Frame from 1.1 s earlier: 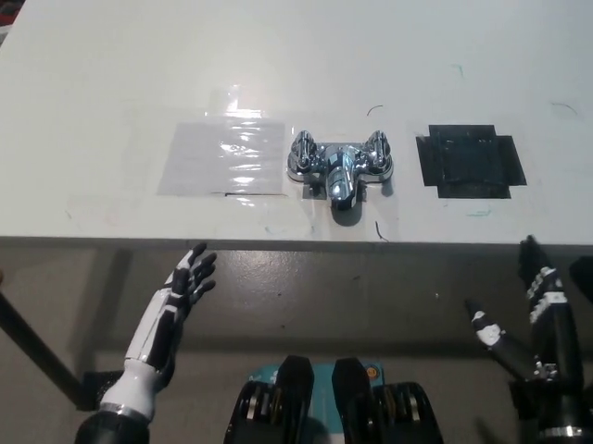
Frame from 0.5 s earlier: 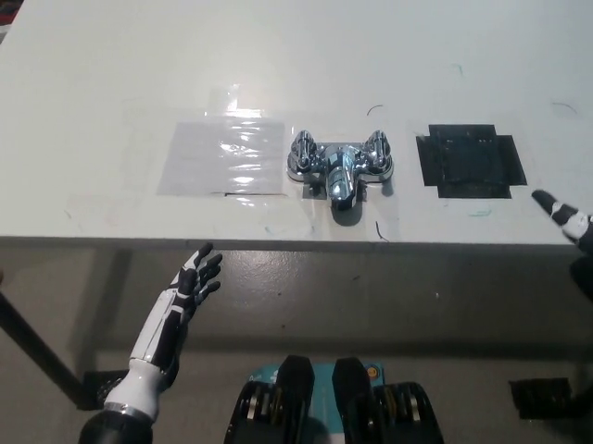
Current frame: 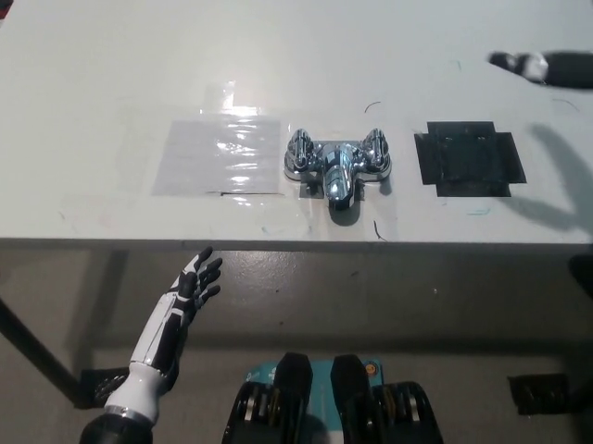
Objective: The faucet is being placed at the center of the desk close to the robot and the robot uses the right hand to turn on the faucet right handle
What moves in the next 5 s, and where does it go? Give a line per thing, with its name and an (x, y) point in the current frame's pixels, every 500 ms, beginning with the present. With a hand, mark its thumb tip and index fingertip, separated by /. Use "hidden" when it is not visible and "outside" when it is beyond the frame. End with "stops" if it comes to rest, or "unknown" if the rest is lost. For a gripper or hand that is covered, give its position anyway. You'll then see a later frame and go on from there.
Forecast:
chrome faucet lever handle: (379, 148) (379, 148) (379, 148) (379, 148) (379, 148) (379, 148) (379, 148) (381, 148) (397, 144) (399, 139) (400, 139)
right robot hand: (490, 58)/(574, 0) (404, 50)/(437, 0) (349, 85)/(355, 9) (352, 123)/(346, 45) (356, 135)/(348, 59) (363, 151)/(356, 76) (365, 169)/(360, 96) (368, 165)/(369, 101) (385, 154)/(401, 98) (435, 146)/(443, 102) (480, 122)/(492, 55)

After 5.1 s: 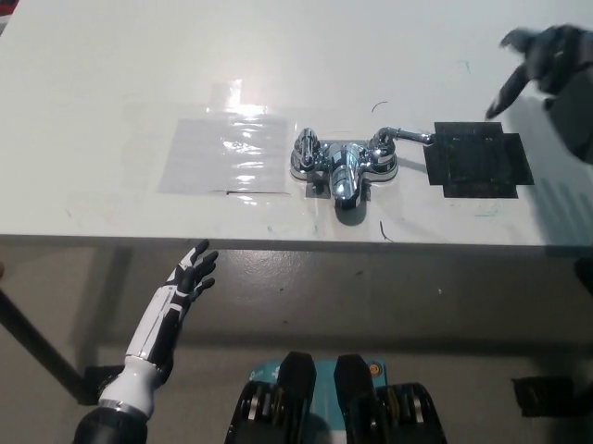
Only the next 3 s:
left robot hand: (190, 268)/(207, 241) (191, 262)/(208, 234) (192, 262)/(209, 237) (193, 251)/(210, 227) (189, 223)/(206, 198) (178, 244)/(193, 217) (176, 272)/(187, 245)
right robot hand: (488, 117)/(502, 44) outside (571, 86)/(591, 34) (535, 179)/(577, 98) (491, 227)/(538, 144) (477, 268)/(499, 212) (454, 310)/(464, 261)

